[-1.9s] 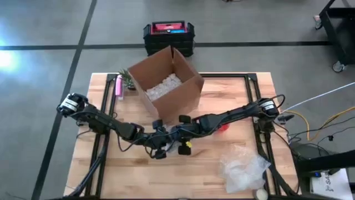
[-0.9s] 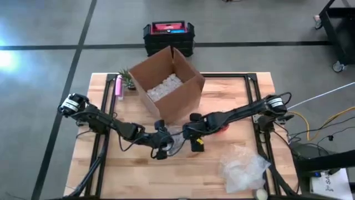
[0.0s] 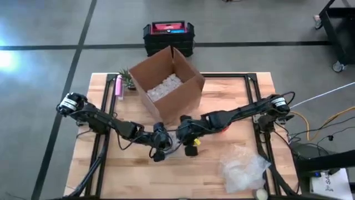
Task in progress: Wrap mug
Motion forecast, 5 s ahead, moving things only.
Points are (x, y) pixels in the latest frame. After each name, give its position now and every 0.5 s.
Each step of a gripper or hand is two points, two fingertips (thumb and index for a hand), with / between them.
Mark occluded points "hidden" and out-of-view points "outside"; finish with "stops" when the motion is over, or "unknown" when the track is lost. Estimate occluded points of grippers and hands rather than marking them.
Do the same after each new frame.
left gripper: (170, 143)/(170, 146) (167, 143)/(167, 148) (168, 139)/(169, 148) (171, 141)/(171, 149) (172, 142)/(172, 148) (172, 144)/(172, 147) (171, 143)/(171, 146) (169, 142)/(169, 145) (155, 136)/(154, 146) (164, 141)/(165, 147) (170, 142)/(170, 148)
right gripper: (178, 140)/(179, 144) (170, 141)/(170, 143) (170, 141)/(170, 143) (171, 141)/(172, 144) (173, 141)/(174, 144) (175, 140)/(175, 143) (173, 140)/(174, 143) (172, 140)/(172, 143) stops
hand on the right: outside outside outside (24, 111)/(24, 116) (40, 100)/(44, 104) (56, 89)/(64, 92) (64, 61)/(71, 63) (71, 33)/(77, 34) (58, 37)/(62, 39) (40, 32)/(45, 34) outside

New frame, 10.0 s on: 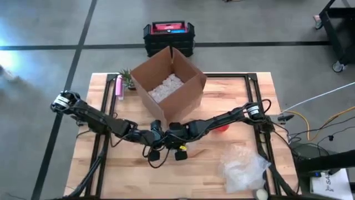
purple mug: hidden hidden hidden hidden (175, 143) (175, 143) (173, 143) (172, 144) (172, 144) (170, 144) (167, 144)
right gripper: (167, 143)/(168, 146) (169, 141)/(170, 145) (172, 140)/(174, 146) (171, 140)/(173, 147) (175, 138)/(177, 145) (180, 139)/(181, 147) (177, 140)/(178, 145) (176, 141)/(176, 144) (177, 139)/(178, 145) (171, 140)/(172, 147) (165, 142)/(166, 147)
hand on the right: outside outside (15, 77)/(13, 83) (6, 110)/(4, 117) (23, 128)/(21, 136) (34, 173)/(30, 185) outside outside outside outside outside

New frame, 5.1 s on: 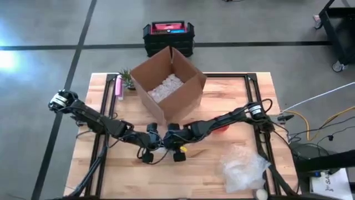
cardboard box: (169, 86) (169, 86) (169, 86) (169, 86) (169, 86) (169, 86) (169, 86) (169, 86) (169, 86) (170, 88) (172, 92)
purple mug: (167, 144) (167, 144) hidden hidden hidden hidden hidden hidden (171, 128) (170, 121) (169, 109)
bubble wrap sheet: (166, 145) (167, 145) (167, 145) (168, 145) (169, 146) (172, 147) (173, 148) (173, 146) (169, 137) (166, 125) (167, 112)
left gripper: (164, 144)/(164, 147) (165, 142)/(165, 144) (164, 142)/(164, 144) (162, 140)/(162, 142) (161, 139)/(161, 141) (160, 139)/(160, 141) (160, 140)/(159, 142) (157, 145)/(157, 147) (154, 147)/(153, 149) stops
right gripper: (165, 143)/(165, 147) (165, 142)/(166, 146) (163, 141)/(163, 147) (164, 140)/(165, 147) (165, 139)/(166, 147) (167, 142)/(170, 151) (168, 145)/(172, 152) (169, 145)/(172, 150) (169, 136)/(172, 141) (167, 121)/(171, 126) (166, 106)/(171, 111)

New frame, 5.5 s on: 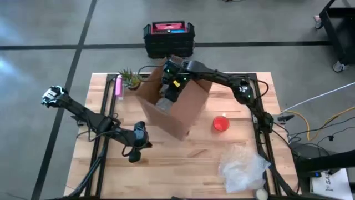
cardboard box: (174, 97) (176, 93) (178, 90) (180, 86) (182, 84) (182, 84) (179, 80) stops
purple mug: (168, 97) (172, 93) (176, 90) (180, 87) (181, 86) (181, 86) (180, 82) stops
bubble wrap sheet: (167, 99) (171, 95) (175, 91) (178, 87) (180, 86) (181, 86) (180, 82) stops
bubble wrap sheet: (243, 169) (243, 169) (243, 169) (243, 169) (243, 169) (243, 169) (243, 169) (243, 169) (243, 170) (240, 171) (221, 168)
left gripper: (153, 144)/(152, 147) (155, 129)/(155, 131) (157, 113)/(157, 115) (157, 103)/(157, 106) (148, 119)/(148, 121) (149, 126)/(149, 128) (150, 130)/(150, 132) stops
right gripper: (165, 92)/(170, 95) (170, 90)/(174, 95) (175, 88)/(178, 94) (179, 92)/(181, 99) (179, 121)/(180, 124) (176, 121)/(175, 124) (171, 116)/(170, 119) (182, 129)/(182, 133) (208, 161)/(209, 171) (213, 165)/(215, 170) (202, 161)/(203, 164)

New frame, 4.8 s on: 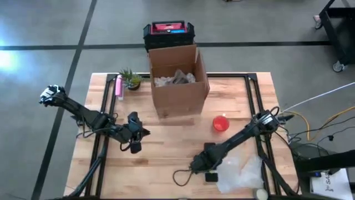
bubble wrap sheet: (238, 172) (203, 161) (185, 151) (181, 149) (181, 148) (181, 148) (179, 147) (176, 145) (173, 146) (170, 148) (167, 150)
left gripper: (150, 132)/(150, 133) (151, 133)/(151, 135) (152, 134)/(152, 136) (155, 139)/(155, 144) (157, 146)/(157, 156) (161, 140)/(163, 150) (163, 142)/(164, 147) (163, 144)/(163, 146) (160, 143)/(160, 145) (155, 143)/(155, 145) (151, 142)/(151, 144)
right gripper: (217, 167)/(219, 169) (184, 152)/(185, 155) (167, 143)/(167, 145) (165, 141)/(165, 144) (165, 141)/(165, 143) (165, 141)/(165, 143) (170, 137)/(171, 143) (187, 139)/(187, 148) (194, 144)/(195, 153) (191, 147)/(192, 153) (188, 150)/(189, 154)

